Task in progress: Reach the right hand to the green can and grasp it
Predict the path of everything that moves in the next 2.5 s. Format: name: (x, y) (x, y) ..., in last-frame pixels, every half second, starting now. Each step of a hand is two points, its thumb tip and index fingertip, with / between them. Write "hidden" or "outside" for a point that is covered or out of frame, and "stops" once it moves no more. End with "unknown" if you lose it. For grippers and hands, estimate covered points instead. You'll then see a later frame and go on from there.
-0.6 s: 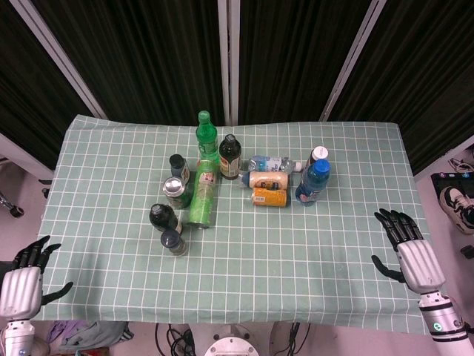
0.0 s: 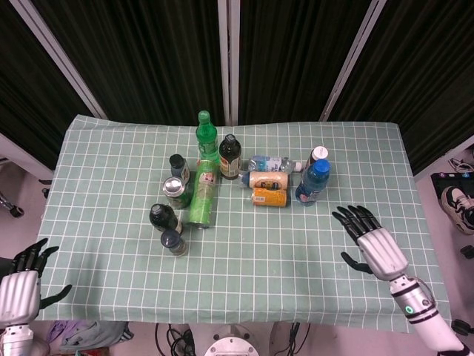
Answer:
tall green chip can: (203, 194) (203, 194) (203, 194) (203, 193) (193, 196) (207, 213)
left robot hand: (70, 286)/(58, 248) (61, 296)/(47, 258) (50, 303)/(33, 266) (48, 305)/(30, 268) (46, 306)/(28, 269) (50, 302)/(32, 265)
right robot hand: (342, 254)/(333, 213) (238, 231)/(216, 215) (208, 220)/(183, 208) (209, 220)/(184, 212) (201, 225)/(178, 215) (221, 245)/(198, 237)

